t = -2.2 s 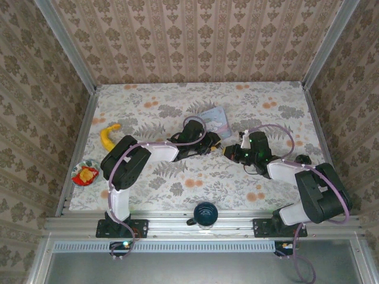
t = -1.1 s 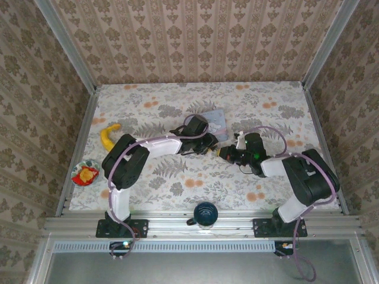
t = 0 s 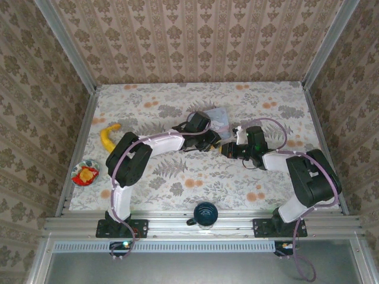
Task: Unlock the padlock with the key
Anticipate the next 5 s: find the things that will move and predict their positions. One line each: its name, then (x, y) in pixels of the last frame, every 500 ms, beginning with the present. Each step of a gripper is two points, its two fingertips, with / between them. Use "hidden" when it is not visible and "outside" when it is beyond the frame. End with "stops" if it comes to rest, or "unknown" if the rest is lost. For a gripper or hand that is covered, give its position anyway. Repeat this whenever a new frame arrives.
light blue tin box: (211, 125) (214, 124) (216, 125) (216, 125) (216, 125) (216, 125) (215, 124) (215, 123) (215, 122) (213, 118) (208, 116)
small black padlock: (214, 146) (217, 145) (219, 144) (218, 145) (218, 145) (218, 145) (218, 144) (219, 144) (219, 143) (221, 141) (219, 136)
small metal key: (219, 149) (220, 148) (221, 147) (221, 148) (221, 148) (221, 148) (222, 147) (222, 146) (223, 145) hidden (217, 127)
robot's left gripper: (216, 146)/(220, 142) (219, 146)/(223, 142) (220, 146)/(224, 142) (219, 146)/(223, 142) (219, 146)/(222, 142) (219, 146)/(223, 142) (219, 146)/(223, 142) (220, 145)/(224, 141) (220, 143)/(224, 139) (223, 139)/(225, 135) (220, 156)/(231, 141)
robot's right gripper: (219, 149)/(219, 149) (221, 148)/(221, 148) (221, 148)/(223, 149) (222, 148)/(226, 148) (225, 148)/(228, 148) (223, 150)/(226, 150) (222, 150)/(222, 150) (223, 148)/(223, 148) (223, 145)/(223, 146) (226, 141)/(226, 141) (226, 134)/(226, 136)

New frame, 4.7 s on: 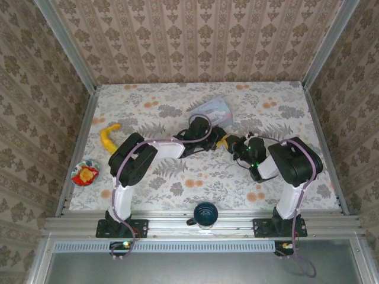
small black padlock: (221, 140) (218, 133) (218, 133) (218, 133) hidden hidden hidden hidden hidden hidden hidden
robot's left gripper: (222, 141)/(226, 135) (214, 157)/(226, 142) (186, 133)/(201, 122) (180, 116)/(199, 112) (178, 120)/(197, 119) stops
robot's right gripper: (225, 137)/(225, 138) (224, 132)/(224, 136) (224, 127)/(227, 130) (219, 135)/(224, 136) (214, 135)/(223, 135) (212, 135)/(223, 134) (215, 133)/(219, 132) (215, 131)/(219, 131) (215, 131)/(219, 131) (218, 127)/(221, 129) (218, 120)/(220, 123)

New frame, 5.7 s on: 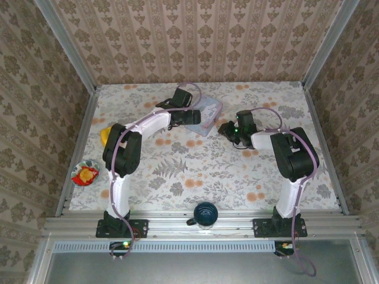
light blue tin box: (203, 116) (201, 117) (201, 117) (200, 118) (190, 123) (184, 127) stops
robot's left gripper: (179, 120)/(196, 119) (167, 122)/(186, 120) (155, 122)/(173, 120) (176, 127)/(192, 125) (170, 123)/(183, 119) (158, 124)/(173, 118) (117, 140)/(138, 133) (106, 142)/(128, 138) (112, 139)/(133, 139) (115, 130)/(135, 130) (116, 132)/(136, 132)
robot's right gripper: (221, 130)/(223, 132) (218, 132)/(226, 137) (221, 126)/(230, 130) (213, 101)/(221, 103) (202, 117)/(209, 120) (204, 125)/(213, 128) (242, 135)/(264, 137) (261, 147)/(284, 149) (266, 142)/(288, 146) (260, 134)/(282, 136) (254, 129)/(274, 129)

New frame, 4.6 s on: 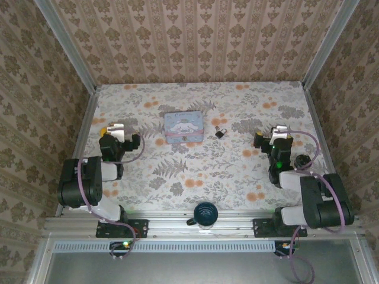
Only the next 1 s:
robot's right gripper: (261, 133)/(282, 135) (252, 129)/(272, 129) (251, 130)/(271, 129)

